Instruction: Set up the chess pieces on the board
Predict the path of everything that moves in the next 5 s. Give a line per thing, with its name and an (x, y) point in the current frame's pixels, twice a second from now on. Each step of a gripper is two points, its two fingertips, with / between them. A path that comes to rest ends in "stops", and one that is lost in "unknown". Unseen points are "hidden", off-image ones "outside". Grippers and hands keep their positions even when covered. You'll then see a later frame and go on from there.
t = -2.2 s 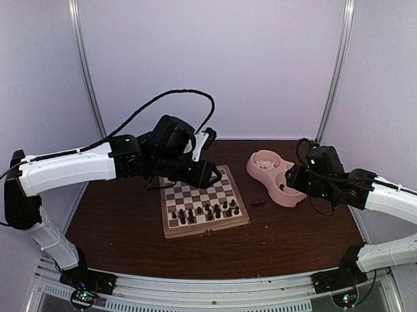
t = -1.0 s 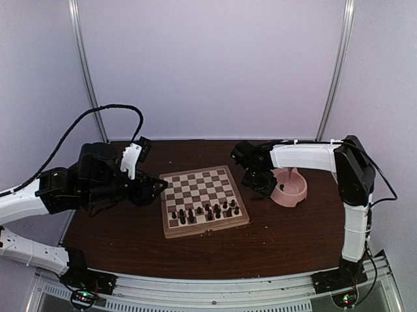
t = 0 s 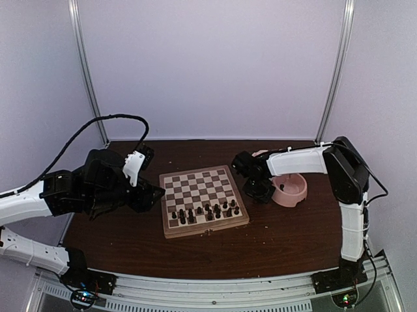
tall dark chess piece: hidden hidden (247, 181) (243, 190) (239, 198) (235, 198) (233, 199) (219, 201) (202, 208) (199, 214) (200, 215)
robot's left gripper: (151, 184)/(164, 192) (153, 186)/(166, 194) (178, 186)/(190, 191) (217, 192)/(227, 189) (231, 197)/(240, 192) (235, 200)/(241, 195) (236, 197)/(238, 195) (224, 195)/(226, 195) (196, 201)/(199, 201) (196, 208)/(199, 210) (199, 211)/(202, 213)
robot's right gripper: (257, 196)/(261, 198) (255, 185)/(258, 185) (246, 185)/(248, 184) (242, 197)/(243, 194) (240, 203)/(241, 199) (235, 203)/(237, 199) (235, 203)/(237, 199) (237, 206)/(243, 193) (262, 189)/(274, 178) (284, 185)/(297, 179) (284, 181)/(298, 175)

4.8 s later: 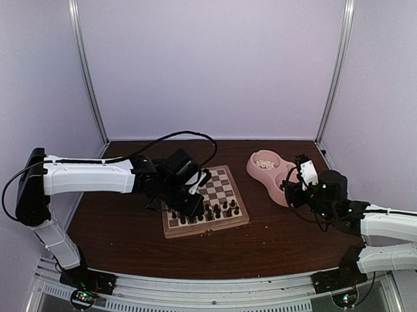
robot's left gripper: (199, 211)/(202, 212) (200, 210)/(203, 212) (202, 210)/(205, 211) (202, 210)/(205, 211) (202, 212)/(204, 214) (199, 213)/(204, 216) (199, 212)/(205, 215) (196, 202)/(204, 206) (192, 184)/(200, 188) (183, 176)/(192, 180) (166, 169)/(183, 176)

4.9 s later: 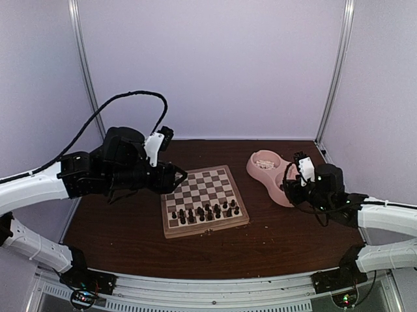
short dark chess piece: (281, 187) (281, 187) (281, 187) (281, 187) hidden (286, 179) (290, 164) (275, 169) (263, 173) (258, 173) (244, 175)
robot's left gripper: (171, 170)/(186, 175) (143, 170)/(165, 176) (140, 174)/(162, 180) (144, 176)/(167, 183) (146, 175)/(168, 182) (147, 176)/(170, 184) (172, 179)/(191, 188) (220, 171)/(238, 185) (236, 172)/(251, 184) (228, 172)/(243, 185) (213, 176)/(228, 194)
robot's right gripper: (284, 181)/(296, 177) (282, 169)/(290, 169) (280, 183)/(287, 184) (281, 186)/(287, 187) (280, 185)/(284, 186) (286, 181)/(289, 182) (289, 159)/(291, 160) (275, 154)/(276, 155) (262, 172)/(262, 171) (257, 166)/(257, 166) (241, 171)/(241, 174)

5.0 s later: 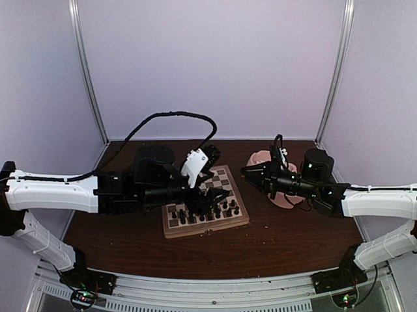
short dark chess piece: (243, 175) (253, 172) (250, 175) (248, 175) (245, 175) (244, 175) (243, 175) (242, 176) (242, 177) (242, 178) (243, 180)
robot's left gripper: (213, 176)/(228, 194) (225, 174)/(240, 192) (233, 172)/(250, 187) (237, 174)/(250, 184) (238, 174)/(250, 183) (240, 176)/(247, 181) (236, 173)/(247, 181) (237, 175)/(244, 180) (237, 176)/(243, 180) (239, 179)/(242, 181) (240, 180)/(242, 182)
robot's right gripper: (241, 171)/(241, 174) (252, 168)/(252, 171) (249, 171)/(249, 175) (248, 170)/(248, 174) (244, 171)/(245, 174) (241, 172)/(241, 175) (241, 172)/(241, 175) (241, 172)/(241, 176) (240, 173)/(240, 176) (240, 174)/(241, 177) (247, 170)/(249, 181)

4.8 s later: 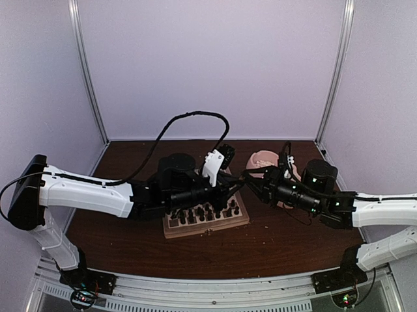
robot's left gripper: (240, 180)/(242, 182) (242, 182)/(245, 184) (245, 187)/(247, 189) (241, 182)/(251, 192) (244, 180)/(252, 187) (245, 178)/(251, 184) (243, 176)/(251, 183) (244, 177)/(252, 184) (245, 176)/(252, 182) (246, 178)/(249, 180) (238, 185)/(241, 187)
robot's right gripper: (244, 172)/(245, 180) (247, 174)/(250, 183) (248, 176)/(249, 180) (249, 176)/(249, 179) (248, 176)/(249, 179) (249, 171)/(249, 175) (248, 172)/(249, 175) (248, 171)/(249, 175) (248, 172)/(248, 176) (249, 173)/(250, 176) (257, 167)/(260, 178)

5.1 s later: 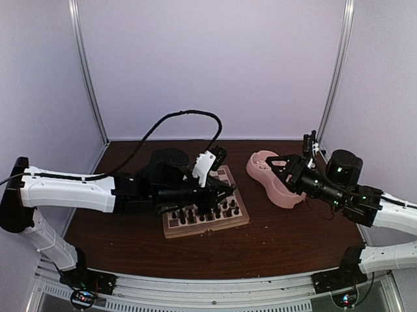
short dark chess piece: (233, 187) (185, 207) (166, 220) (167, 225) (169, 225) (172, 224) stops
robot's left gripper: (229, 188)/(232, 190) (176, 203)/(179, 204) (159, 221)/(162, 222) (167, 226)/(170, 227) (172, 225)/(175, 226) (172, 223)/(175, 224) (172, 223)/(175, 224) (172, 222)/(176, 223) (170, 221)/(178, 222) (164, 211)/(172, 213) (131, 196)/(143, 198)
robot's right gripper: (267, 160)/(272, 168) (275, 170)/(296, 163) (278, 179)/(301, 171) (278, 177)/(301, 169) (275, 180)/(297, 171) (272, 182)/(294, 171) (272, 182)/(294, 172) (272, 182)/(294, 172) (272, 183)/(294, 172) (278, 176)/(298, 171) (292, 181)/(309, 182)

